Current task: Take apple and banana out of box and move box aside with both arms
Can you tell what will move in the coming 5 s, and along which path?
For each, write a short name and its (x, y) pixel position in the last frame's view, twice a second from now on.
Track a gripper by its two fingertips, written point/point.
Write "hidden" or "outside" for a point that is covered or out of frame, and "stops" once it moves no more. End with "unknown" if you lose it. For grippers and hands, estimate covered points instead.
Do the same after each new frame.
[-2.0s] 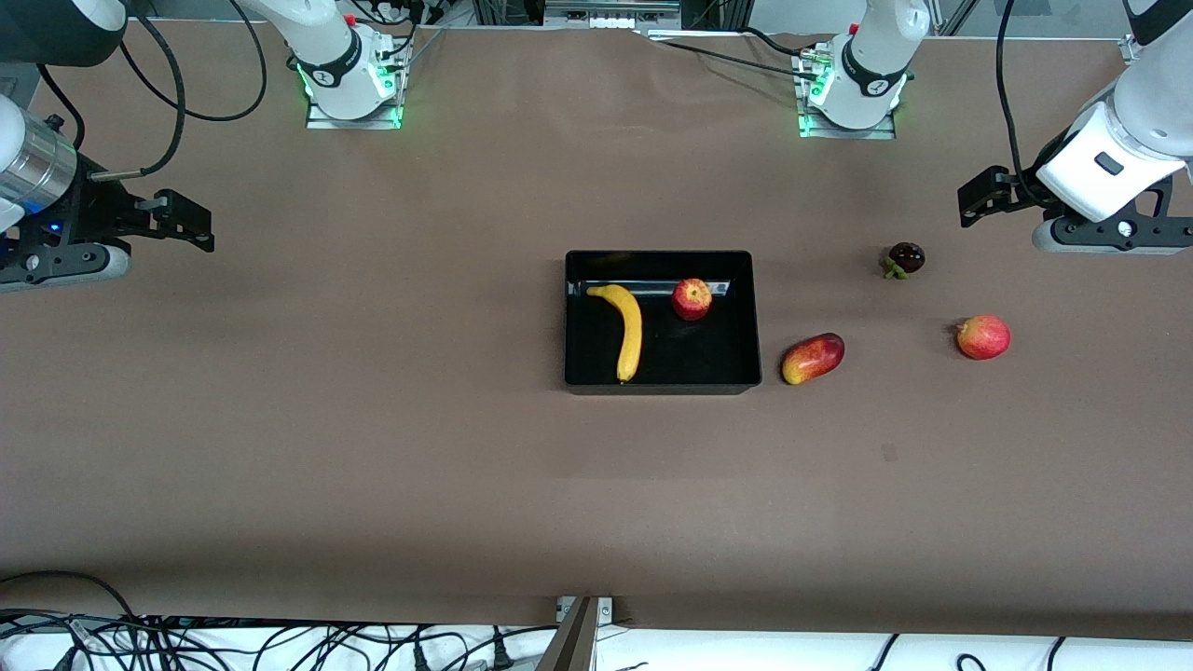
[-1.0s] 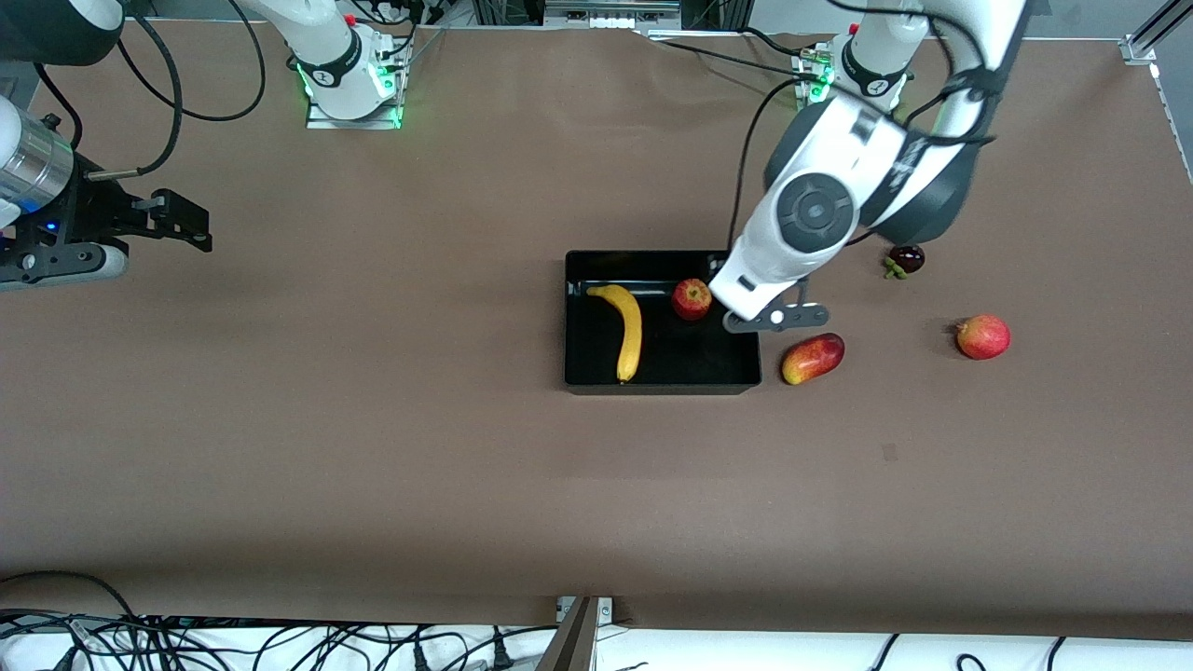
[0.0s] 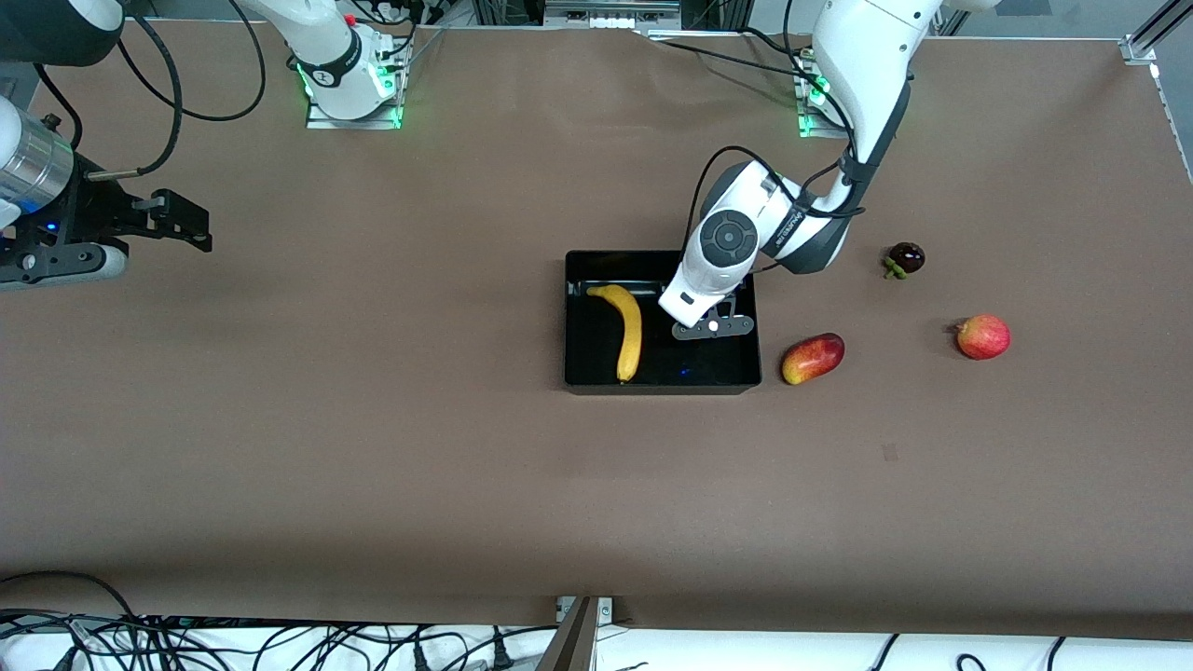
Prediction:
robot's left gripper: (673, 302)/(715, 297) (696, 303)/(730, 299) (814, 286)/(852, 287) (827, 280)/(861, 283) (816, 280)/(856, 284) (808, 279)/(862, 287) (684, 297)/(739, 297) (601, 331)/(650, 328) (583, 323)/(629, 322) (601, 327)/(618, 327) (636, 326)/(656, 324)
robot's right gripper: (130, 253)/(205, 245) (129, 253)/(204, 245) (129, 253)/(204, 245) (129, 253)/(204, 245) (129, 253)/(204, 245) (129, 253)/(204, 245) (129, 252)/(205, 244) (130, 252)/(206, 244) (139, 258)/(213, 249) (152, 268)/(226, 258) (151, 268)/(225, 258)

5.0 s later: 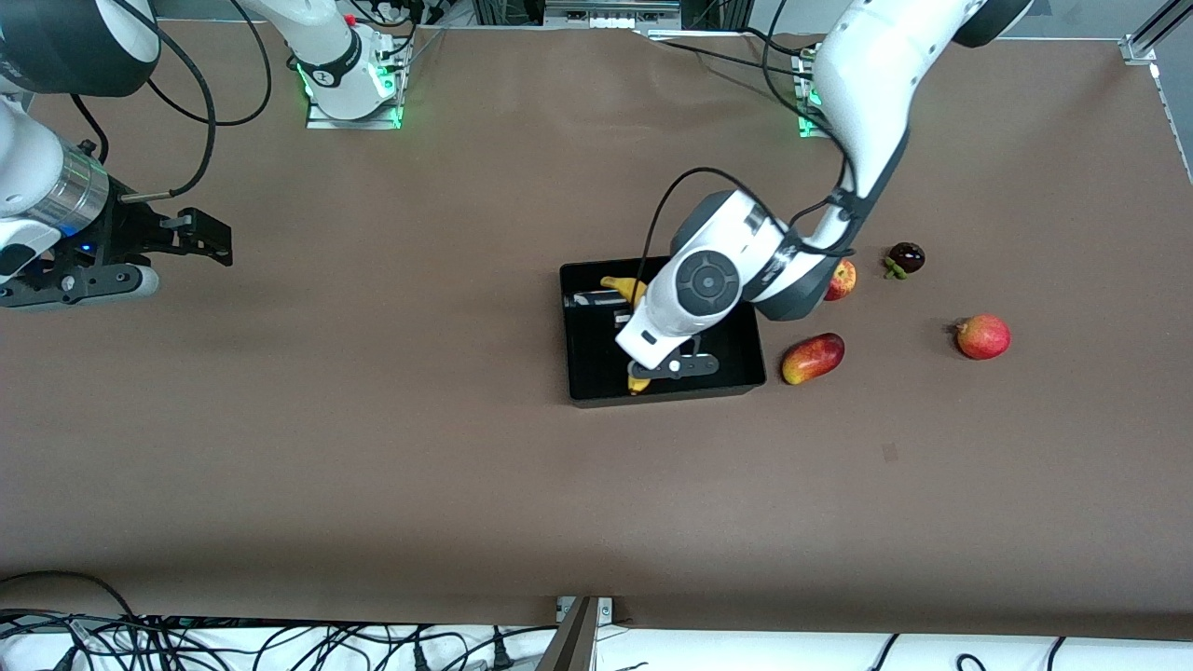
yellow banana: (639, 330) (721, 323) (833, 331) (916, 361) (902, 366) stops
black box: (662, 328) (662, 328) (662, 328) (662, 328) (662, 328) (662, 328) (662, 328) (662, 328) (662, 328) (660, 330) (617, 332)
robot's left gripper: (638, 325)/(658, 324) (711, 315)/(733, 314) (839, 336)/(861, 339) (916, 364)/(937, 369) (897, 369)/(917, 375) (900, 359)/(952, 375) (964, 310)/(1034, 327) (995, 281)/(1073, 296) (1016, 252)/(1092, 256) (1002, 242)/(1077, 247) (1000, 237)/(1075, 243)
robot's right gripper: (151, 268)/(225, 258) (145, 264)/(219, 255) (153, 263)/(227, 253) (172, 262)/(245, 252) (193, 266)/(265, 255) (298, 292)/(363, 280) (446, 330)/(503, 323) (525, 326)/(578, 321) (542, 336)/(567, 334) (559, 335)/(574, 333) (538, 345)/(541, 345)

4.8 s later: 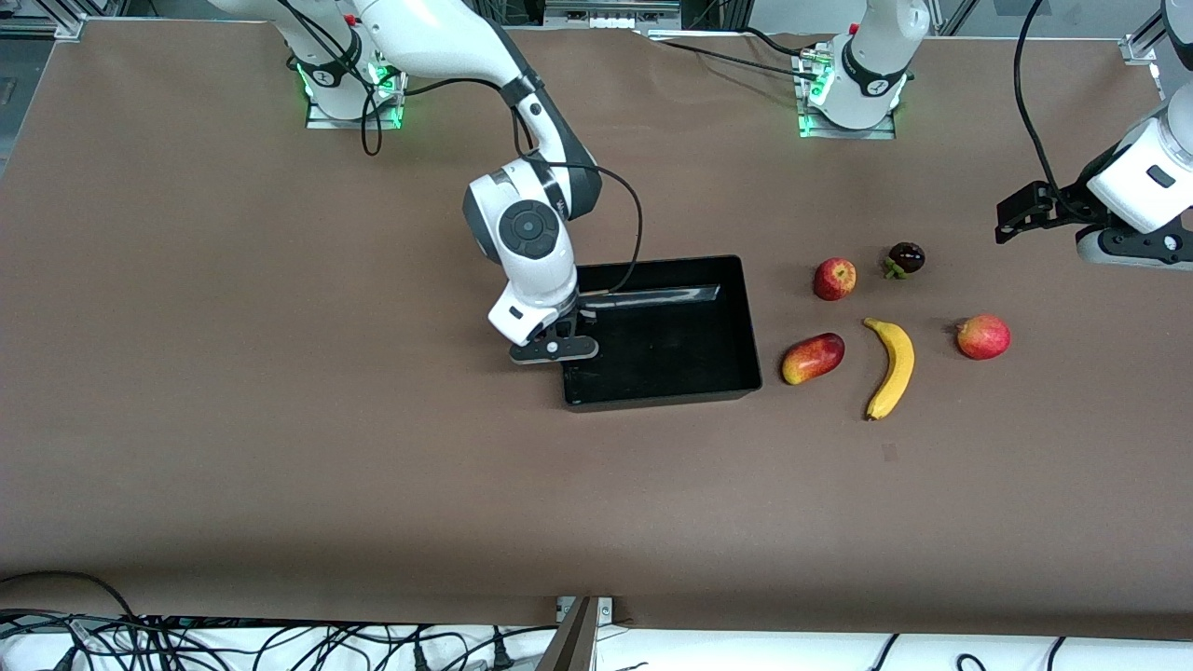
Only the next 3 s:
black box: (658, 334) (552, 328) (445, 323) (352, 318) stops
robot's left gripper: (1000, 238)/(1074, 243) (1001, 237)/(1077, 242) (995, 225)/(1070, 231) (991, 219)/(1067, 227) (992, 223)/(1070, 232) (976, 226)/(1053, 236) (977, 227)/(1055, 238)
robot's right gripper: (559, 338)/(562, 338) (438, 363)/(441, 363) (276, 343)/(278, 343) (261, 324)/(263, 324) (262, 320)/(265, 320) (245, 329)/(274, 327) (201, 299)/(263, 296)

